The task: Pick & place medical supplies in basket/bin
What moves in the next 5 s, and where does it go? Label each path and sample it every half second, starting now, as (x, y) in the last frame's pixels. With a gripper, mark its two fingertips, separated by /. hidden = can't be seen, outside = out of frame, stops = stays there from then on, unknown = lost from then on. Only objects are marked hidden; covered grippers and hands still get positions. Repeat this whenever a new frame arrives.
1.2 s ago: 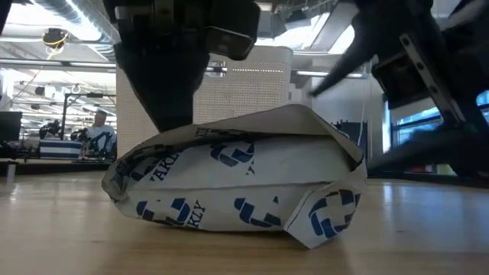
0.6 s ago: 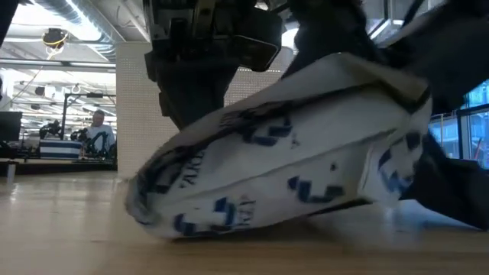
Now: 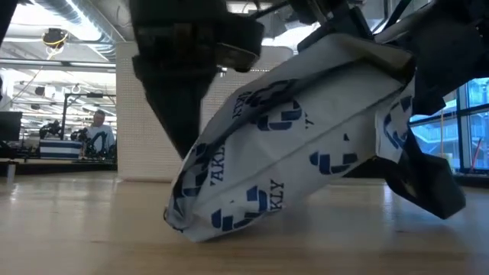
white wrapped medical pack with blue logos: (290, 137) (262, 25) hidden (222, 29) (212, 82) hidden hidden hidden hidden hidden hidden
robot's left gripper: (190, 163)/(191, 163) outside outside outside outside outside outside outside outside outside (114, 14)/(114, 12)
robot's right gripper: (249, 136)/(276, 176) outside/(265, 41) outside (223, 7)/(228, 16) (212, 77)/(213, 87) (224, 117)/(224, 126) (222, 117)/(222, 128) (224, 101)/(221, 122) (199, 22)/(195, 53) outside outside

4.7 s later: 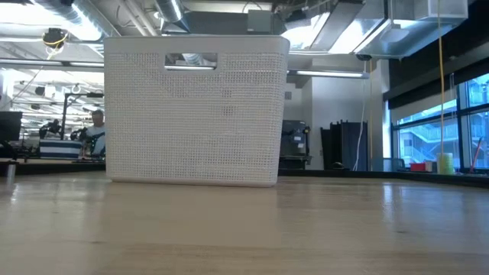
robot's left gripper: outside (109, 6)/(109, 4) (119, 19)/(119, 19) (133, 47)/(133, 47) (133, 67)/(133, 66) (137, 78)/(137, 78) (135, 84)/(135, 83) stops
robot's right gripper: outside outside/(342, 2) outside/(360, 16) outside/(361, 13) outside/(362, 18) (385, 11)/(370, 45) (383, 34)/(375, 61) (383, 46)/(377, 70) stops

